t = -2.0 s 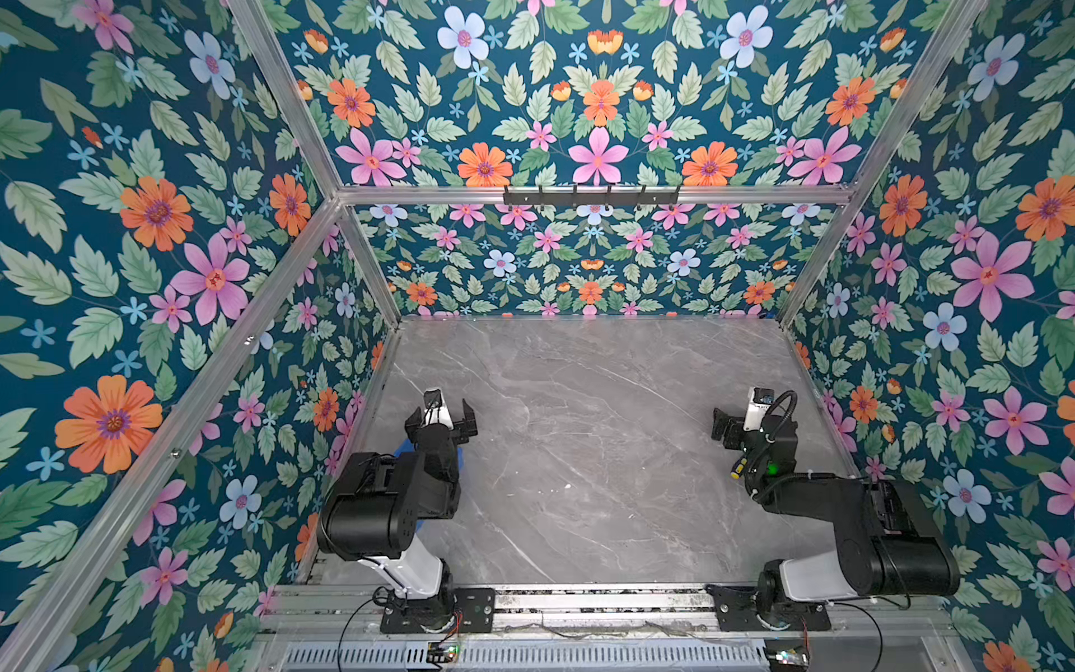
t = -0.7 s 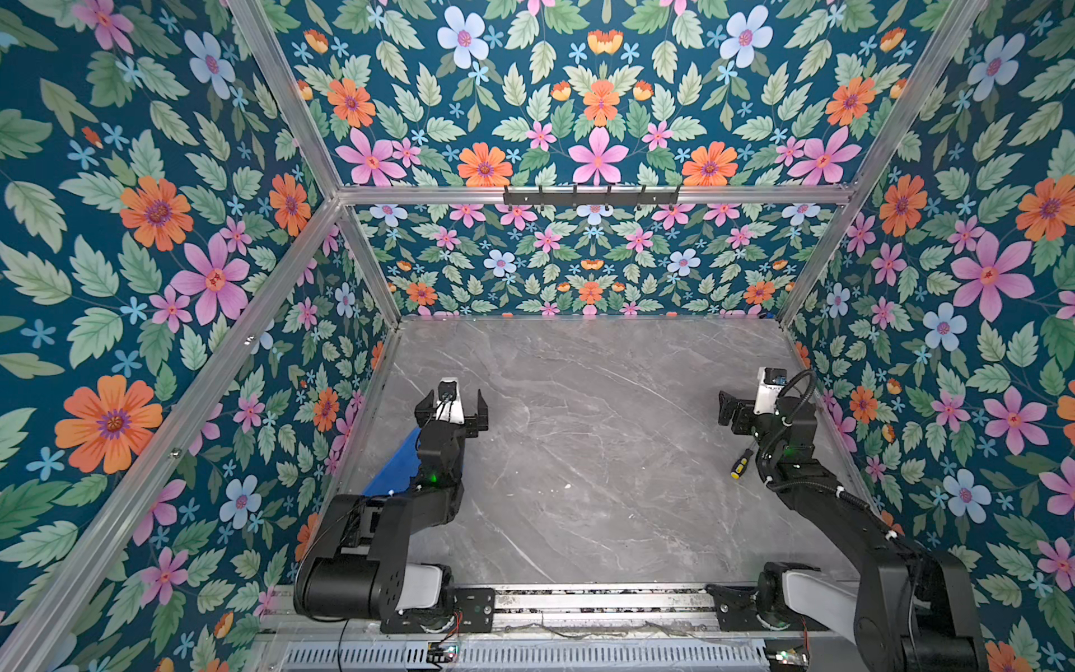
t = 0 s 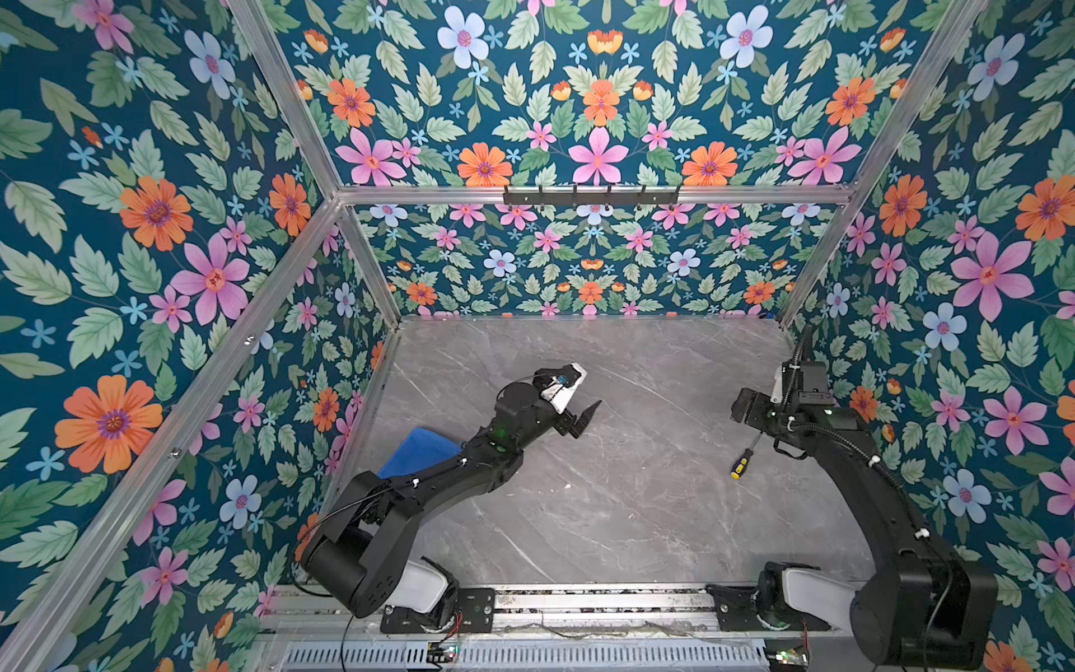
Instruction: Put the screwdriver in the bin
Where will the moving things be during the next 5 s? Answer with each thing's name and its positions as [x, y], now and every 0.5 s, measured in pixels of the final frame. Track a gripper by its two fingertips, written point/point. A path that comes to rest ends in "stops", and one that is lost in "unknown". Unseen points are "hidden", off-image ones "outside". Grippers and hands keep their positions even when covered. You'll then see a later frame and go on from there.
black and yellow screwdriver: [746, 457] [746, 457] [746, 458] [746, 458] [735, 436] [700, 389] [659, 363] [636, 360] [624, 367] [620, 370] [615, 371]
robot's left gripper: [568, 372]/[600, 402] [617, 407]/[639, 447] [620, 409]/[642, 449] [618, 409]/[639, 448] [610, 395]/[639, 428] [602, 368]/[632, 386] [623, 367]/[644, 382] [626, 367]/[639, 376] [620, 365]/[629, 371] stops
robot's right gripper: [734, 407]/[776, 425] [744, 428]/[765, 441] [746, 439]/[758, 445] [753, 446]/[755, 447] [752, 421]/[754, 422] [704, 368]/[706, 368] [660, 339]/[661, 339] [629, 340]/[630, 340] [619, 345]/[621, 344] stops

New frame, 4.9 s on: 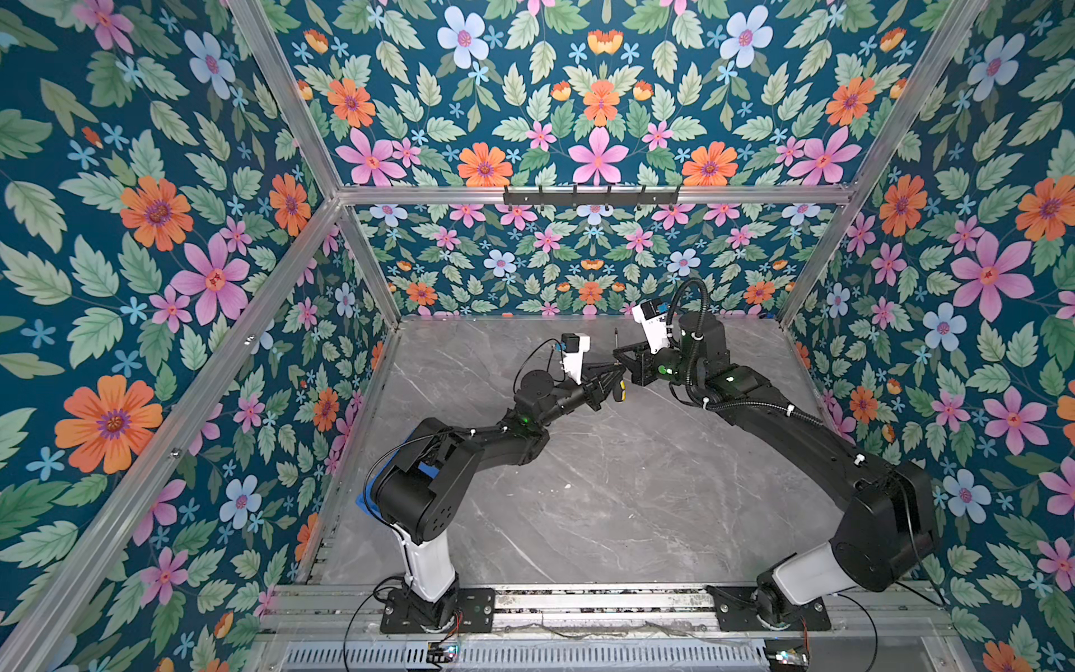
black and yellow screwdriver: [616, 371] [608, 370] [573, 376] [504, 402] hidden hidden hidden hidden hidden hidden hidden
robot's left gripper: [620, 365]/[624, 367] [611, 363]/[615, 365] [576, 370]/[580, 372] [505, 398]/[511, 401] [445, 447]/[451, 450] [418, 477]/[424, 480] [422, 480]/[428, 482] [409, 462]/[437, 472] [422, 416]/[467, 423] [424, 415]/[468, 415] [424, 412]/[466, 408]
robot's right gripper: [615, 352]/[617, 351] [608, 352]/[629, 344] [601, 368]/[629, 352] [562, 408]/[581, 377] [541, 433]/[550, 395] [542, 441]/[548, 401] [543, 440]/[551, 401] [548, 428]/[560, 389] [592, 377]/[618, 351] [693, 386]/[734, 383] [718, 418]/[759, 422]

